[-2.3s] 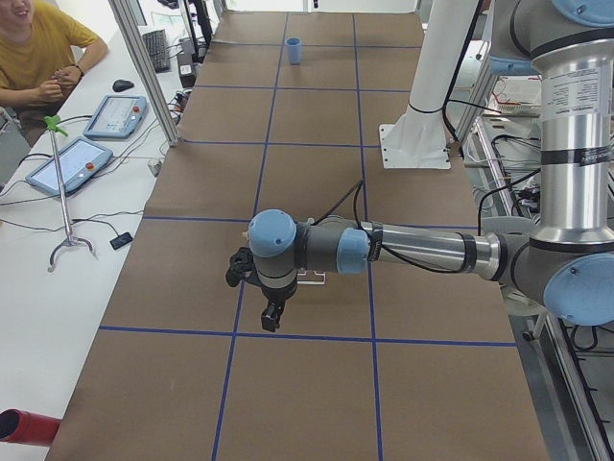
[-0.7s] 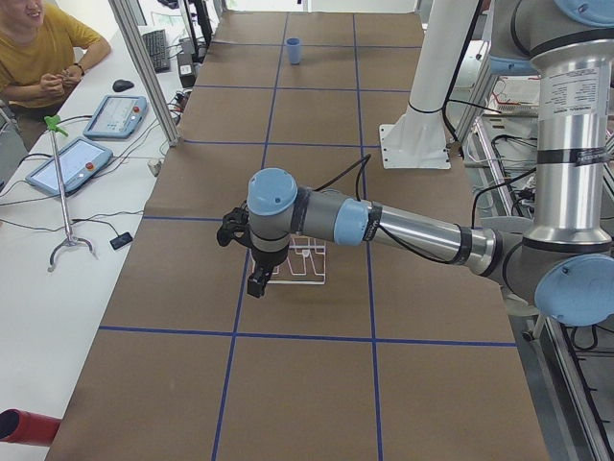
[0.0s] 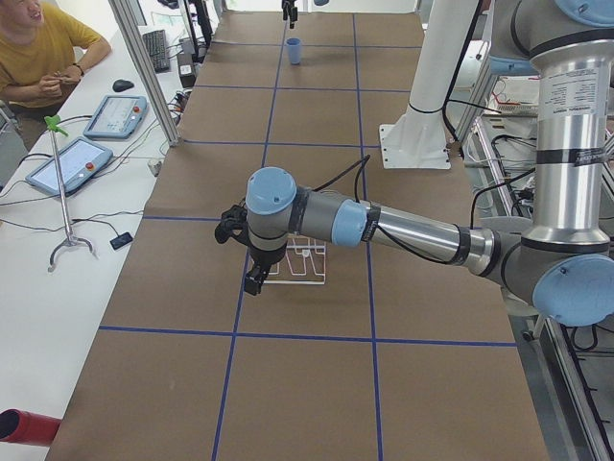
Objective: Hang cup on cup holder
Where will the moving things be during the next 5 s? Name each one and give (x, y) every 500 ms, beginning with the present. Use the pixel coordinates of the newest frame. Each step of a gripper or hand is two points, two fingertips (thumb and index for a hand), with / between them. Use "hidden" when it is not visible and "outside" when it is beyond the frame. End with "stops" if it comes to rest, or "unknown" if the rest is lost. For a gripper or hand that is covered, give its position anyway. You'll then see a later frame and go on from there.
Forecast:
light blue cup: (294, 51) (294, 51) (294, 51) (291, 49) (286, 40) (288, 29) (290, 18) (295, 12) (301, 5) hidden hidden
robot's left gripper: (256, 290)/(274, 260) (256, 291)/(274, 262) (256, 291)/(274, 262) (256, 291)/(274, 261) (252, 282)/(271, 253) (239, 236)/(254, 207) (251, 193)/(261, 162) (264, 159)/(271, 128) (286, 121)/(288, 90) (301, 101)/(300, 70) (314, 78)/(310, 47)
robot's right gripper: (289, 30)/(282, 22) (286, 39)/(280, 31) (289, 45)/(283, 38) (286, 44)/(286, 44) (281, 34)/(280, 34) (280, 26)/(280, 26) (285, 14)/(285, 14) (291, 4)/(291, 4) outside (305, 5)/(304, 5) (319, 26)/(319, 27)

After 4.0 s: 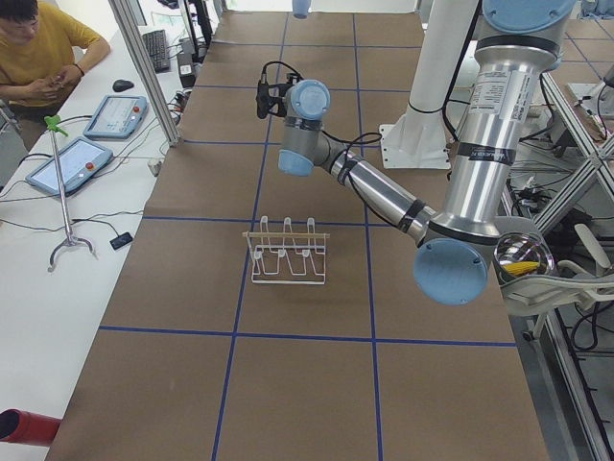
light blue cup: (301, 5) hidden hidden hidden hidden hidden hidden (344, 50) stops
robot's left gripper: (286, 121)/(288, 90) (301, 101)/(300, 70) (314, 78)/(310, 47) (324, 65)/(321, 34) (331, 64)/(327, 34) (338, 66)/(334, 36) (342, 67)/(338, 38) (344, 67)/(340, 38) stops
robot's right gripper: outside (305, 5)/(304, 5) (319, 26)/(319, 27) (333, 38)/(332, 39) (344, 46)/(343, 48) (346, 49)/(346, 51) (345, 50)/(345, 52) (342, 53)/(342, 54) stops

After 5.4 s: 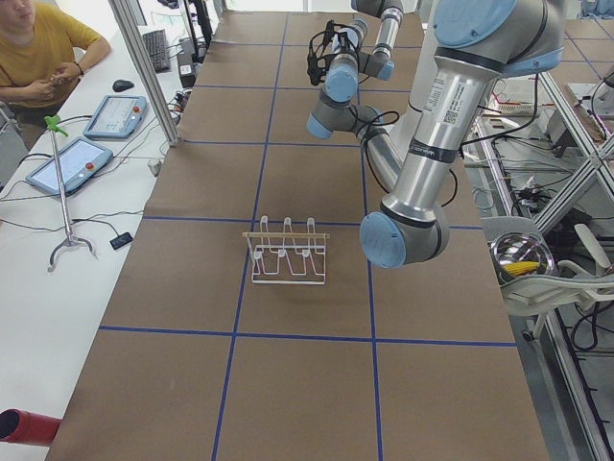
light blue cup: (344, 46) (344, 46) (343, 46) (338, 50) (324, 60) (304, 73) (283, 94) (267, 129) (255, 162) (252, 183) (257, 196)
hand on the left: (48, 80)/(56, 85) (50, 79)/(57, 84) (51, 78)/(59, 84) (51, 78)/(60, 84) (50, 78)/(59, 84) (50, 78)/(58, 84) (49, 78)/(57, 84) (51, 78)/(59, 84) (53, 78)/(60, 83) (51, 72)/(63, 76) (43, 68)/(62, 77)
robot's left gripper: (346, 61)/(345, 40) (346, 61)/(345, 40) (346, 63)/(344, 42) (341, 65)/(340, 44) (326, 73)/(326, 52) (304, 89)/(306, 68) (283, 111)/(286, 90) (269, 143)/(274, 122) (258, 171)/(265, 151) (252, 188)/(258, 171) (260, 199)/(265, 183)
robot's right gripper: (340, 54)/(338, 58) (344, 42)/(337, 66) (340, 41)/(333, 63) (314, 47)/(309, 63) (286, 42)/(285, 49) (276, 38)/(275, 35) (283, 33)/(279, 24) (293, 16)/(288, 7) (300, 9)/(295, 0) stops

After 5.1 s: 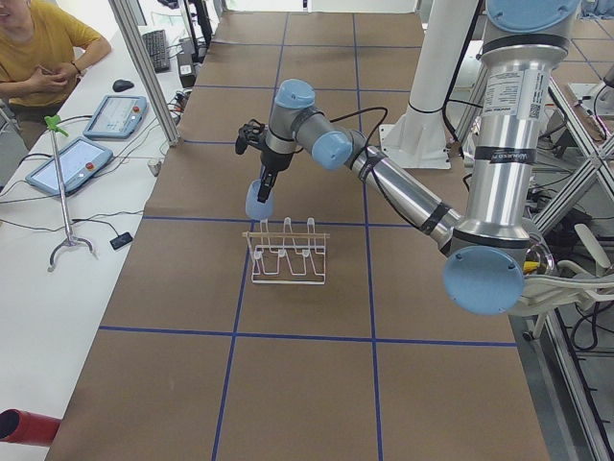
light blue cup: (259, 200) (264, 203) (266, 208) (262, 218) (262, 225) (264, 229) (265, 230) (265, 230) hidden hidden hidden
hand on the left: (40, 67)/(61, 77) (46, 75)/(60, 82) (50, 81)/(59, 85) (48, 80)/(56, 85) (47, 80)/(55, 85) (46, 81)/(56, 86) (47, 83)/(56, 88) (47, 79)/(56, 84) (43, 74)/(54, 79) (36, 68)/(52, 74) (33, 66)/(52, 73)
hand on the right: (54, 67)/(47, 73) (57, 70)/(50, 77) (59, 72)/(52, 80) (59, 72)/(52, 80) (59, 72)/(53, 80) (60, 72)/(55, 81) (61, 73)/(57, 83) (60, 72)/(55, 81) (57, 69)/(50, 76) (54, 64)/(46, 71) (53, 63)/(44, 69)
robot's left gripper: (261, 201)/(267, 186) (267, 206)/(273, 191) (266, 209)/(272, 194) (262, 222)/(268, 208) (262, 226)/(268, 212) (263, 228)/(270, 211) (253, 225)/(264, 204) (239, 266)/(253, 240) (251, 321)/(265, 289) (272, 326)/(283, 292) (270, 317)/(282, 284)

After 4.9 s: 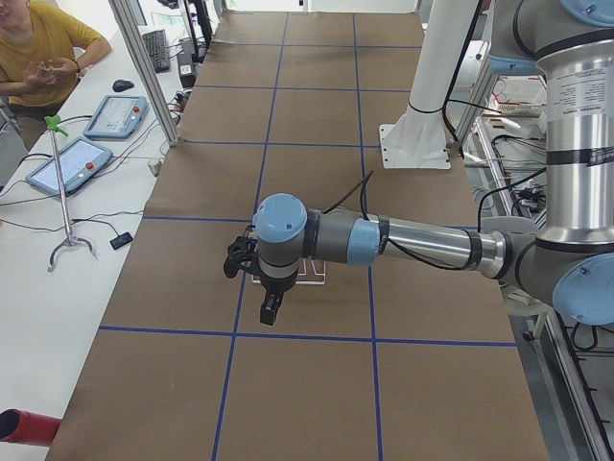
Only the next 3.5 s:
hand on the left: (31, 64)/(51, 71) (39, 71)/(56, 78) (48, 78)/(61, 85) (56, 85)/(65, 92) (55, 96)/(65, 101) (55, 106)/(65, 111) (54, 109)/(64, 114) (54, 111)/(62, 117)
hand on the right: (52, 61)/(43, 67) (55, 65)/(48, 72) (57, 70)/(52, 77) (60, 73)/(56, 80) stops

